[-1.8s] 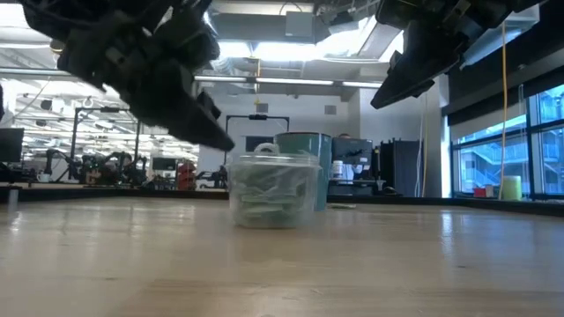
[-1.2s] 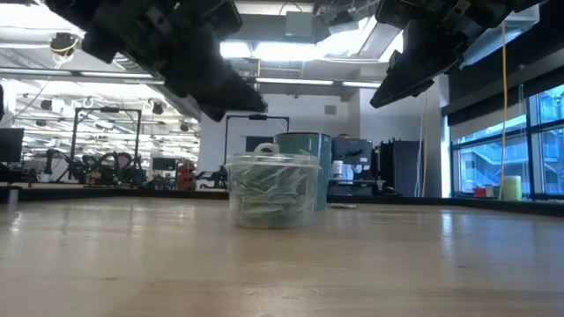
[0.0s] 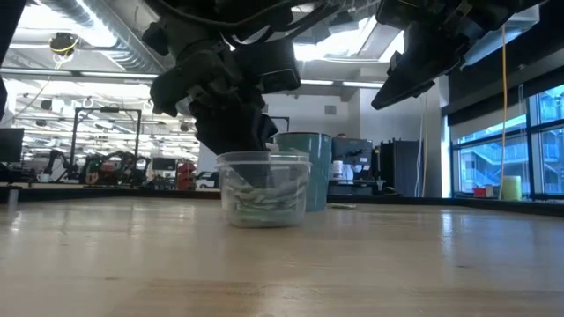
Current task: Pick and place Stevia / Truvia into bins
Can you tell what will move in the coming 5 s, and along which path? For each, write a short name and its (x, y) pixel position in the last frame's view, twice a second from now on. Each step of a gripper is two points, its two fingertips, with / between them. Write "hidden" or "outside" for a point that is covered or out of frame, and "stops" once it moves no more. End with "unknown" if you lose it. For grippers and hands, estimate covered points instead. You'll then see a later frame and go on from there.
green and white sweetener packet: (342, 206) (342, 206) (342, 206) (342, 206) (342, 206) (341, 206) (341, 205) (340, 204) (356, 167) (345, 90) (269, 108)
robot's left gripper: (266, 190)/(265, 190) (274, 152)/(272, 151) (245, 64)/(242, 61) (206, 57)/(203, 54) (204, 60)/(201, 57) (204, 61)/(201, 58) (202, 69)/(198, 66) stops
robot's right gripper: (378, 101)/(375, 107) (378, 100)/(374, 106) (370, 101)/(368, 106) (349, 148)/(353, 148) (356, 193)/(360, 192) (352, 194)/(353, 192) (346, 210)/(347, 208) (350, 214)/(350, 214) (365, 177)/(365, 177) (353, 99)/(353, 99) (279, 108)/(279, 108)

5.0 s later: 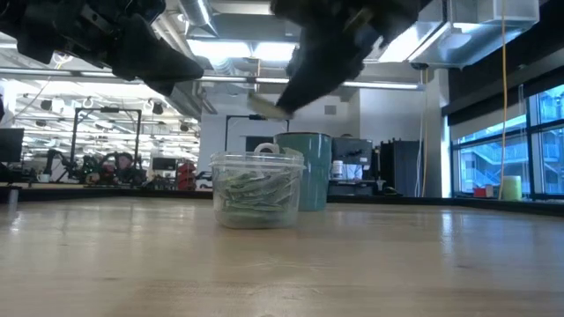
green and white sweetener packet: (269, 108) (256, 168) (256, 172) stops
robot's left gripper: (201, 72)/(198, 69) (200, 73)/(197, 70) (206, 76)/(204, 74) (178, 51)/(176, 49) (156, 55)/(154, 52) (151, 51)/(150, 48) (153, 66)/(152, 63) (155, 74)/(155, 71) (155, 75)/(155, 72) (154, 82)/(155, 80) (154, 82)/(155, 80)
robot's right gripper: (279, 108)/(279, 108) (265, 169)/(265, 169) (281, 130)/(278, 132) (364, 43)/(357, 51) (425, 58)/(419, 65) (457, 61)/(449, 69) (465, 46)/(456, 54) (457, 63)/(449, 70) (441, 85)/(439, 89) (438, 100)/(440, 103) (438, 100)/(440, 103)

